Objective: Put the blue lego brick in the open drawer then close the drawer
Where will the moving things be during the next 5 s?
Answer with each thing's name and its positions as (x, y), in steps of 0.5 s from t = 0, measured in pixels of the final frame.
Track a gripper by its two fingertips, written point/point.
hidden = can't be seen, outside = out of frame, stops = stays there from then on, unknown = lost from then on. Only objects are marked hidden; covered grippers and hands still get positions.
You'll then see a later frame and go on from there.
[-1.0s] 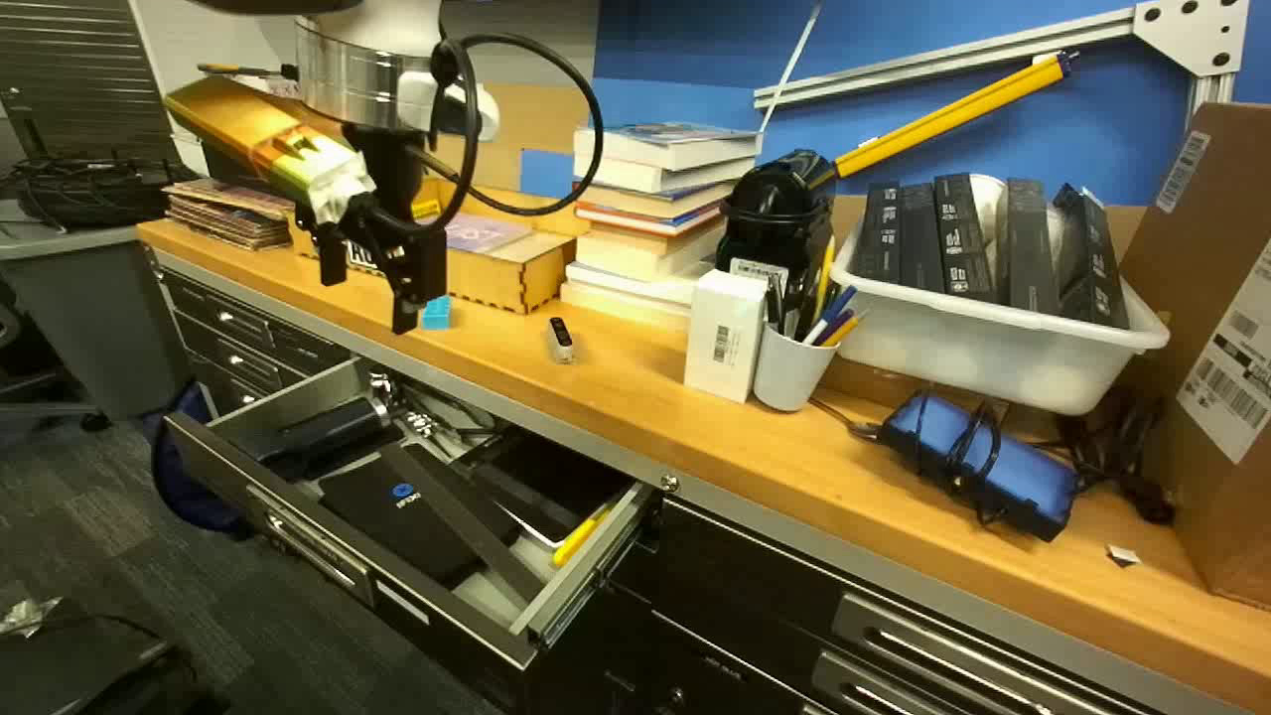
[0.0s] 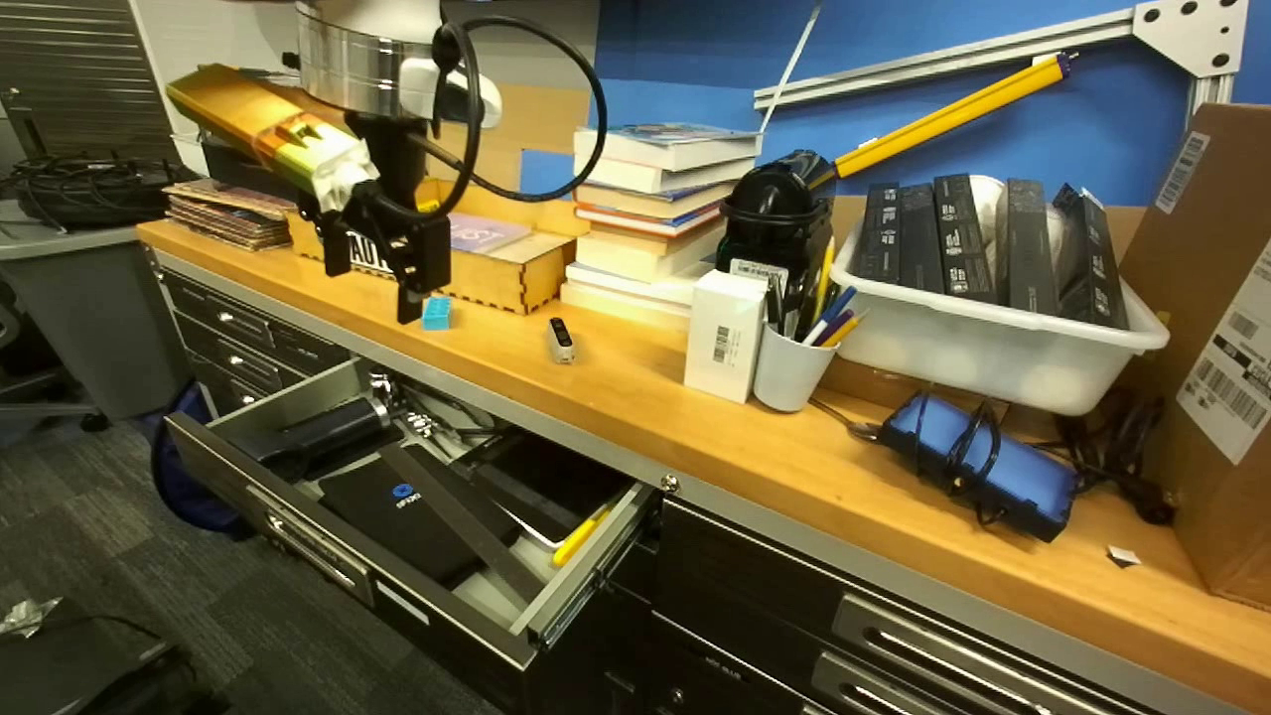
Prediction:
blue lego brick: (437, 314) (437, 314) (437, 314) (437, 314) (437, 314) (427, 320) (411, 331) (397, 382) (393, 449) (414, 488) (415, 491)
gripper: (409, 320)/(343, 278) (417, 317)/(351, 277) (462, 289)/(399, 264) (475, 318)/(420, 302) (461, 310)/(409, 299) (466, 316)/(446, 310) (454, 327)/(439, 321) (422, 365)/(411, 356) (433, 466)/(429, 450) (409, 494)/(406, 446) (379, 487)/(379, 425)

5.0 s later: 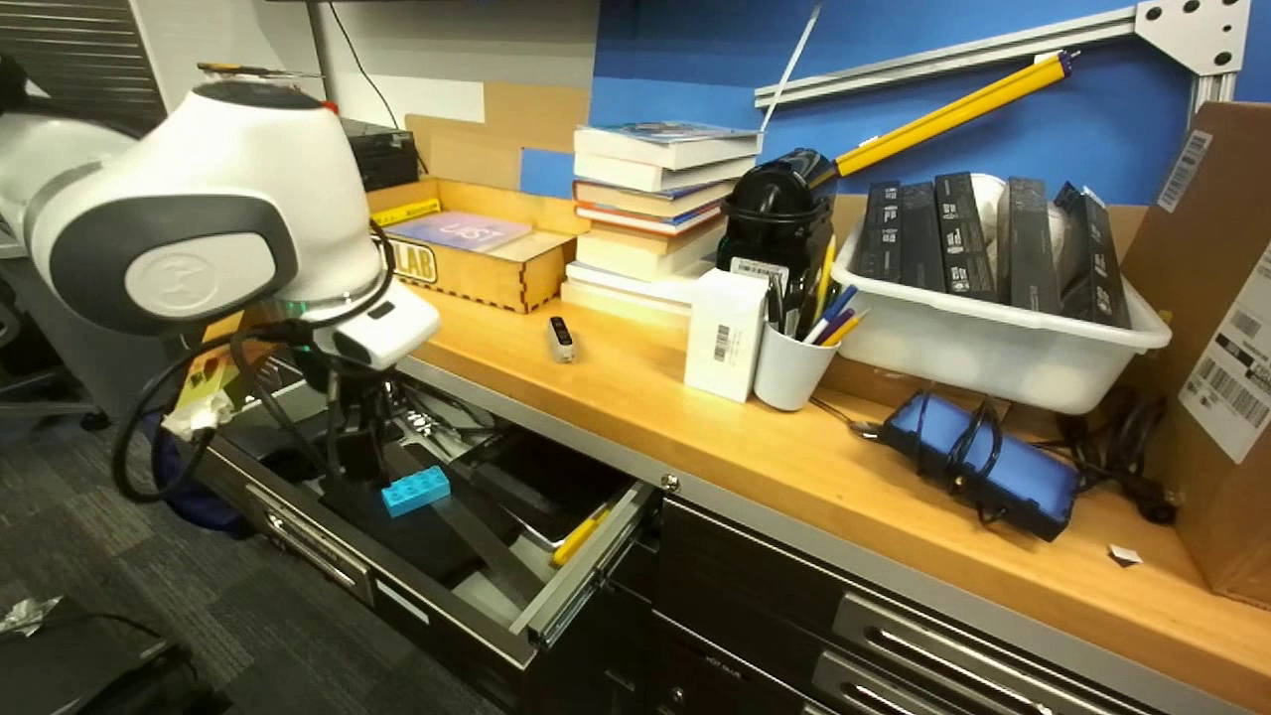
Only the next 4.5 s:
blue lego brick: (415, 491) (415, 491) (415, 491) (441, 472) (483, 440) (495, 431) (495, 431) hidden hidden hidden
black drawer with metal handle: (417, 496) (417, 496) (417, 496) (441, 483) (481, 462) (493, 455) (494, 454) (502, 449) (510, 444) (514, 441)
gripper: (379, 487)/(379, 425) (329, 464)/(322, 402) (297, 532)/(271, 469) (325, 529)/(296, 470) (414, 488)/(401, 432) (444, 481)/(429, 427) (431, 459)/(401, 407) (398, 487)/(362, 446) (430, 457)/(404, 421) (436, 446)/(416, 410)

